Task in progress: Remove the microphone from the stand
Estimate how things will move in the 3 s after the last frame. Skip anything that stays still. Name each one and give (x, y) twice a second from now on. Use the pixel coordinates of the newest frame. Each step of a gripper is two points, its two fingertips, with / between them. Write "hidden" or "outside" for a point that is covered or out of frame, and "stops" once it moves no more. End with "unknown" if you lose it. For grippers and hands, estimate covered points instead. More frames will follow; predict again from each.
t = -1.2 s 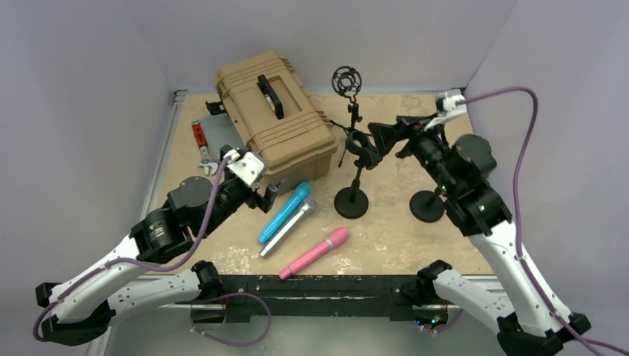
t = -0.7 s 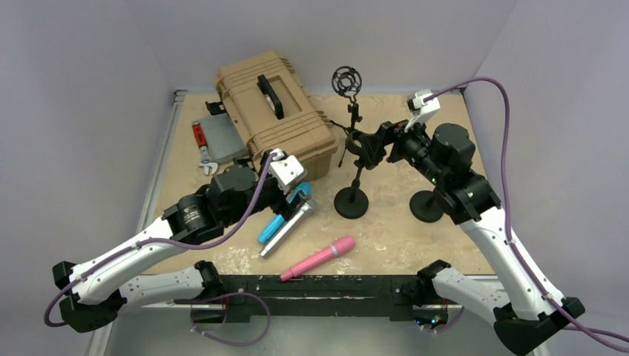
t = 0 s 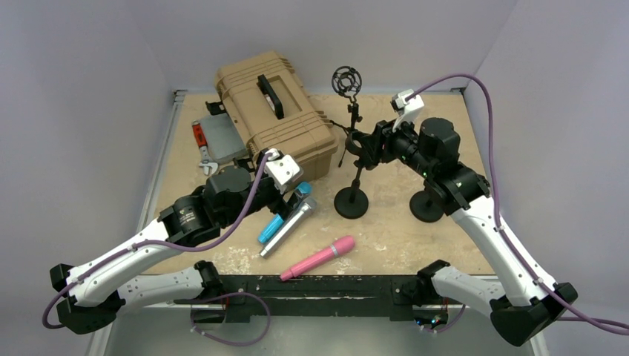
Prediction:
robot's left gripper: (288, 168)/(307, 193) (288, 168)/(306, 193) (288, 168)/(306, 193) (287, 168)/(305, 192) (283, 165)/(302, 190) (247, 152)/(275, 171) (192, 142)/(232, 156)
robot's right gripper: (362, 138)/(373, 133) (358, 138)/(366, 134) (351, 140)/(359, 137) (346, 162)/(354, 161) (346, 155)/(369, 152) (367, 132)/(397, 127) (442, 132)/(475, 131)

